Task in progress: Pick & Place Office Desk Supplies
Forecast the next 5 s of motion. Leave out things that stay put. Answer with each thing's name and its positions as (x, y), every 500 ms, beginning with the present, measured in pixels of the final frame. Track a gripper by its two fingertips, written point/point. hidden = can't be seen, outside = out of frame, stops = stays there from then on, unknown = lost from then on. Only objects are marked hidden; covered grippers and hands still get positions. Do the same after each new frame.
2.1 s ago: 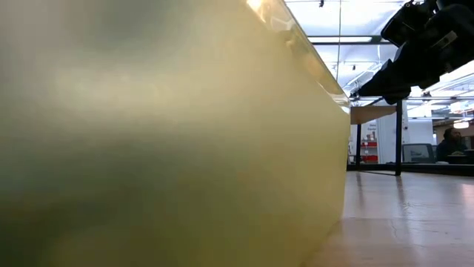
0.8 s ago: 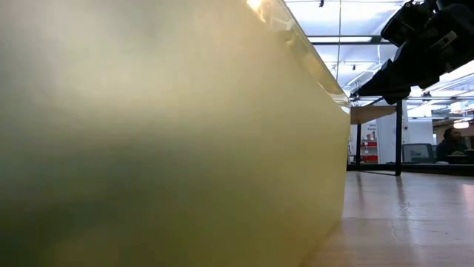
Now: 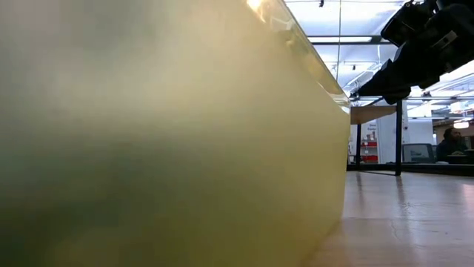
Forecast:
robot's left gripper: (117, 81)/(127, 79) (71, 135)/(93, 126) (58, 162)/(82, 155) (66, 180)/(88, 177) (68, 180)/(80, 179) (80, 179)/(82, 178) (80, 142)/(83, 141) (52, 15)/(57, 13) outside outside outside

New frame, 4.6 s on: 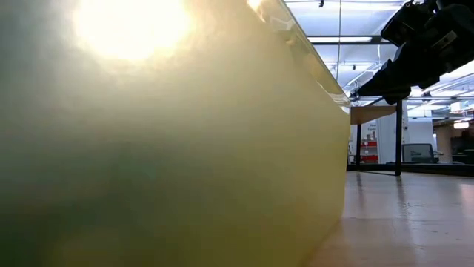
robot's left gripper: outside outside outside outside/(10, 82) outside outside outside outside outside outside outside

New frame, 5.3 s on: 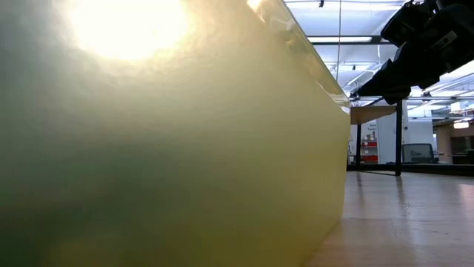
robot's left gripper: outside outside outside outside outside outside (45, 95)/(45, 95) (64, 12)/(65, 11) outside outside outside

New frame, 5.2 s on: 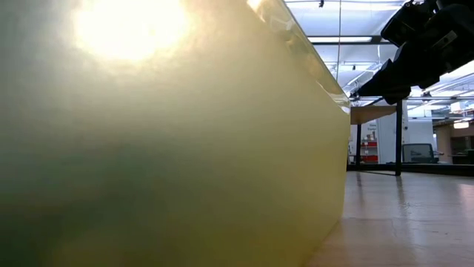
robot's left gripper: outside outside (71, 94)/(84, 95) (83, 127)/(93, 129) (84, 152)/(92, 153) (78, 166)/(86, 167) (84, 169)/(91, 170) (87, 169)/(88, 169) (88, 169)/(89, 169) (94, 159)/(94, 159) (100, 151)/(100, 151)

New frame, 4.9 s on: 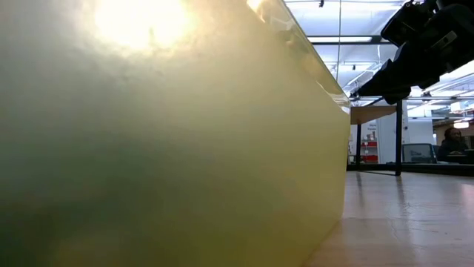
robot's left gripper: (102, 151)/(102, 151) (75, 136)/(75, 136) (29, 52)/(30, 52) outside outside outside outside (31, 101)/(42, 92) (141, 102)/(148, 97) (172, 141)/(177, 135) (186, 153)/(190, 146)

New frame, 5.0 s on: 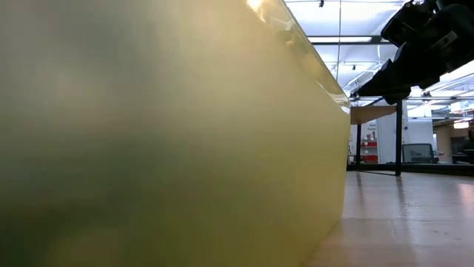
robot's left gripper: (186, 150)/(190, 143) (200, 173)/(204, 167) (197, 181)/(201, 177) (171, 177)/(174, 175) (146, 179)/(150, 178) (134, 182)/(140, 181) (99, 178)/(105, 176) (100, 179)/(107, 177) (100, 180)/(104, 179) (103, 175)/(107, 174) (86, 85)/(91, 79)

